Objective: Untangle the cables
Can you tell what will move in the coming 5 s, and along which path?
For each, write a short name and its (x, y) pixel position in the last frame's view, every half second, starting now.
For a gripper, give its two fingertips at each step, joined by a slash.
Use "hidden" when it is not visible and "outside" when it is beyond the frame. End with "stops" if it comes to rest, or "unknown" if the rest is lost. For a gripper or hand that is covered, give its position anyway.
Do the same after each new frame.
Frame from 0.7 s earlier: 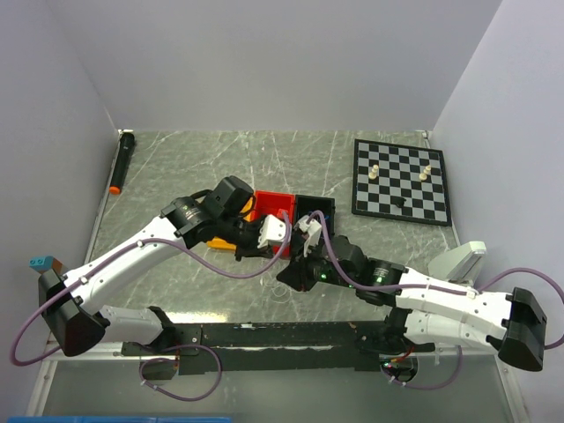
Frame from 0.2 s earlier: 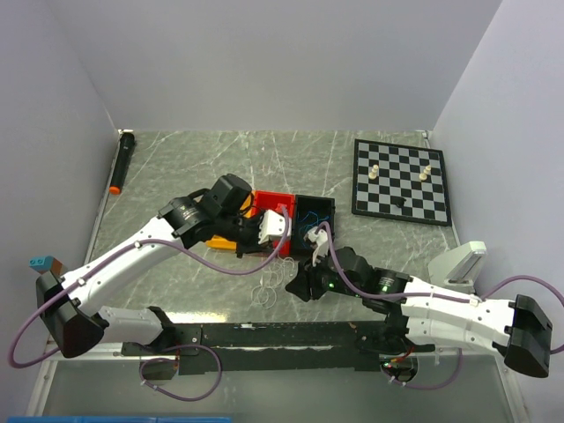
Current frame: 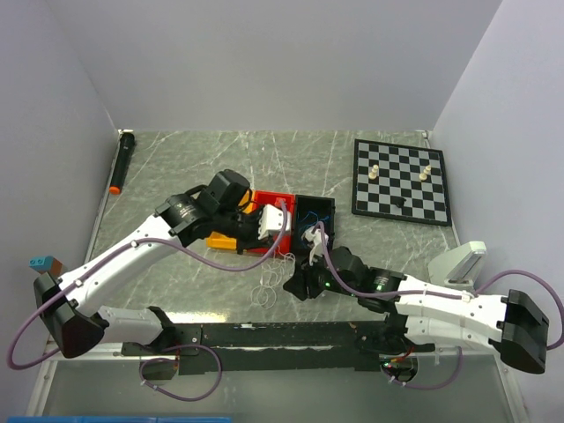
long white cable: (268, 281) (277, 249) (278, 231) (272, 228) (265, 213) (260, 190) (200, 131) (161, 99) (297, 214) (284, 215) (272, 216)
short white cable: (279, 271) (277, 255) (276, 247) (275, 246) (283, 244) (289, 252) (296, 274) (290, 283) (288, 273) (295, 272) (302, 272)
robot's left gripper: (275, 248)/(275, 248) (274, 219)/(274, 219) (272, 219)/(272, 219) (266, 191)/(266, 191) (230, 74)/(230, 74) (193, 10)/(193, 10) outside (194, 7)/(194, 7) (250, 116)/(250, 116) (262, 123)/(262, 123) (272, 150)/(272, 150)
robot's right gripper: (283, 286)/(291, 279) (284, 274)/(301, 264) (268, 251)/(279, 246) (279, 264)/(279, 264) (289, 278)/(289, 278) (300, 285)/(300, 285) (315, 300)/(315, 300) (310, 293)/(310, 293) (309, 272)/(309, 272) (311, 269)/(311, 269) (314, 265)/(314, 265)

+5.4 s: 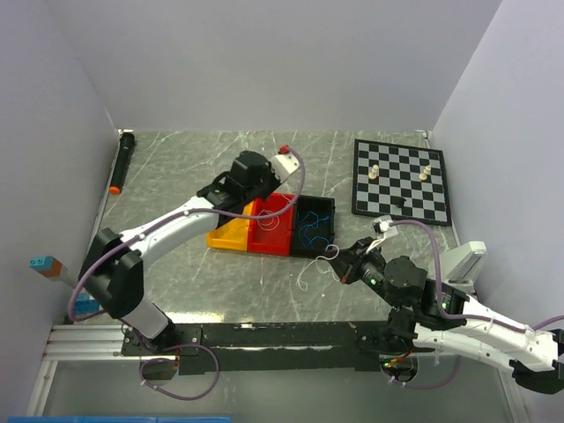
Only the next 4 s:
short white cable: (317, 267) (322, 260) (328, 253) (332, 248) (311, 242) (280, 227) (269, 225) (271, 224) (272, 220)
robot's left gripper: (275, 178)/(275, 178) (256, 203)/(256, 203) (271, 214)/(271, 214) (265, 213)/(278, 233) (254, 136)/(274, 156) (206, 139)/(232, 153) (186, 143)/(215, 152) (179, 149)/(208, 156) unknown
robot's right gripper: (323, 252)/(323, 252) (331, 244)/(331, 244) (337, 240)/(337, 240) (342, 235)/(342, 235) (320, 229)/(320, 229) (284, 201)/(284, 201) (273, 210)/(273, 210) (261, 201)/(288, 196) unknown

